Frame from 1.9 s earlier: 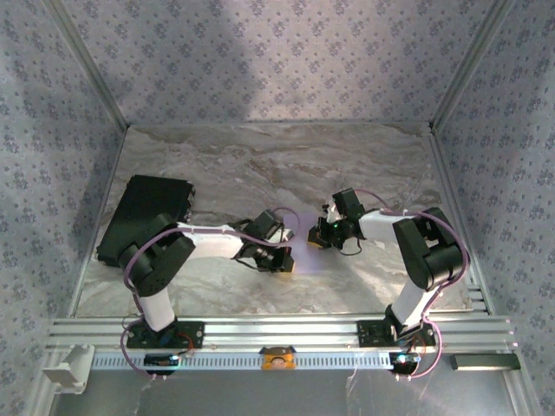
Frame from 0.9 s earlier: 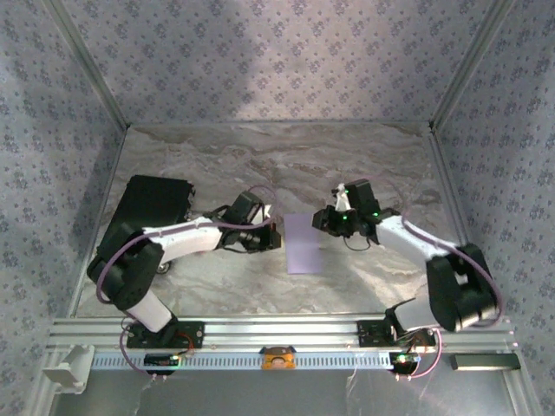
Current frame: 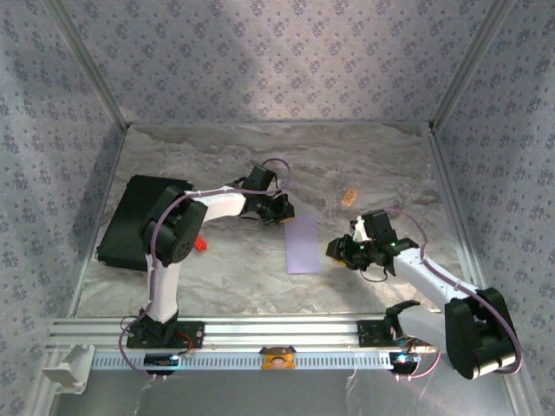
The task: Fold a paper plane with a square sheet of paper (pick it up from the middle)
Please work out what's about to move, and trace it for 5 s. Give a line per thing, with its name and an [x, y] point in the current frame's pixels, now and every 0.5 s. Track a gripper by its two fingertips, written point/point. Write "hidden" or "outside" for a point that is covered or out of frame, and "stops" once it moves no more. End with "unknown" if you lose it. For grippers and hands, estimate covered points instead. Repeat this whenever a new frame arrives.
robot's right gripper: [326, 253]/[333, 258] [315, 265]/[325, 271] [314, 266]/[322, 272] [309, 258]/[316, 263] [310, 258]/[318, 263] [309, 260]/[317, 265] [310, 262]/[318, 267] [308, 255]/[316, 261] [307, 248]/[314, 254] [309, 245]/[314, 249] [310, 246]/[312, 248]

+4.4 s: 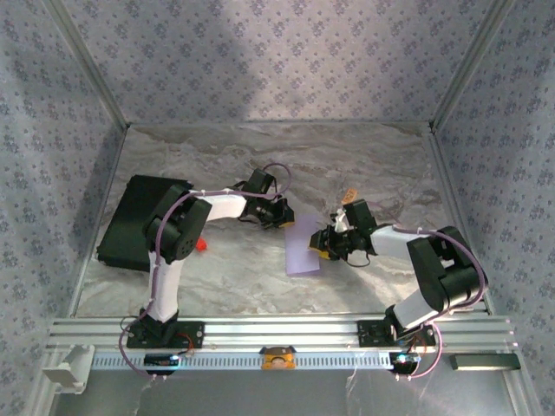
robot's left gripper: [293, 223]/[294, 222] [293, 225]/[300, 222] [284, 215]/[294, 213] [277, 218]/[286, 217] [281, 224]/[290, 225] [297, 250]/[310, 263] [300, 248]/[315, 268] [302, 250]/[311, 261] [309, 258]/[309, 258] [316, 248]/[316, 248] [316, 254]/[316, 254]
robot's right gripper: [308, 246]/[314, 251] [310, 247]/[312, 248] [311, 242]/[311, 243] [309, 235]/[312, 238] [309, 235]/[310, 237] [309, 236]/[311, 237] [309, 236]/[310, 238] [309, 236]/[310, 238] [316, 231]/[320, 235] [337, 227]/[341, 231] [327, 248]/[327, 248]

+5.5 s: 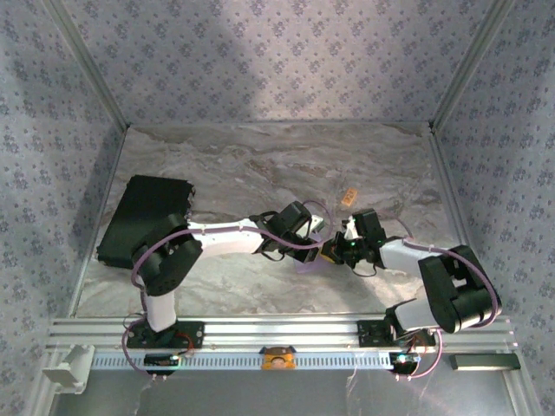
robot's left gripper: [315, 255]/[315, 255] [312, 251]/[312, 251] [305, 249]/[305, 249] [300, 252]/[300, 252] stops

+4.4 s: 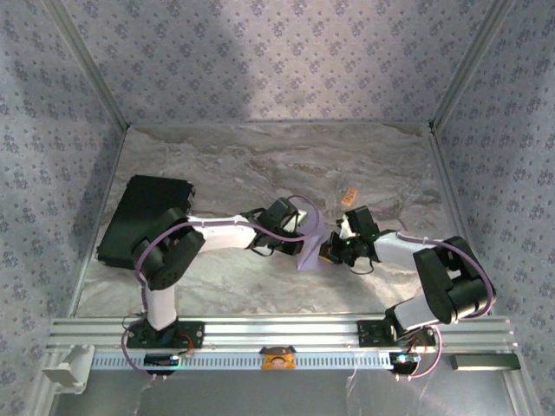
robot's right gripper: [319, 255]/[320, 255] [319, 255]/[320, 255] [319, 255]/[320, 255] [320, 254]/[320, 255] [320, 254]/[320, 255] [321, 250]/[323, 251] [320, 243]/[321, 244] [313, 244]/[314, 244] [317, 249]/[317, 249] [317, 239]/[317, 239] [321, 240]/[321, 240]

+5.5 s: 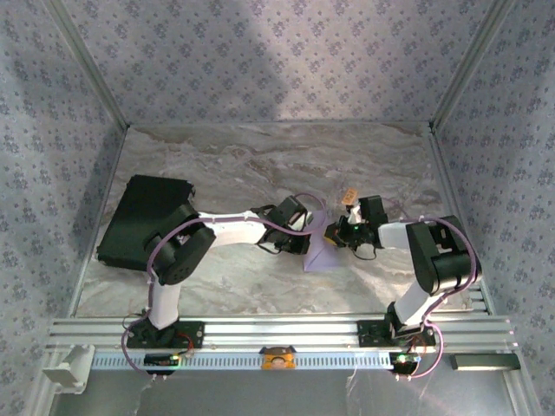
robot's left gripper: [305, 250]/[305, 250] [305, 250]/[305, 250] [305, 250]/[305, 250] [297, 245]/[306, 246] [314, 253]/[314, 253] [318, 259]/[318, 259] [315, 264]/[315, 264] [312, 266]/[312, 266] [303, 272]/[303, 272] [315, 258]/[315, 258] [312, 265]/[312, 265]
robot's right gripper: [324, 236]/[324, 236] [321, 232]/[321, 233] [317, 245]/[317, 245] stops

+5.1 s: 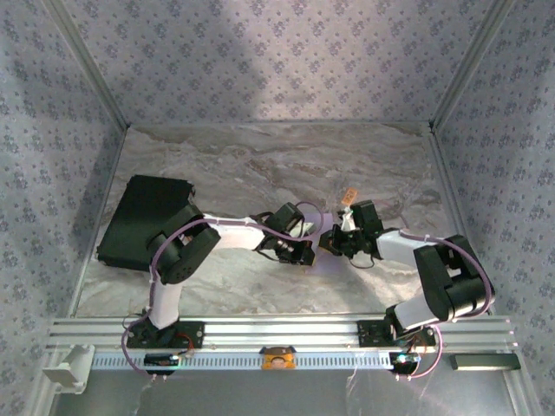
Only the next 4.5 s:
robot's right gripper: [317, 245]/[318, 245] [316, 252]/[317, 252] [330, 241]/[330, 241] [332, 230]/[334, 231] [327, 241]/[328, 242] [336, 233]/[337, 234] [318, 245]/[318, 246] [316, 252]/[316, 252] stops

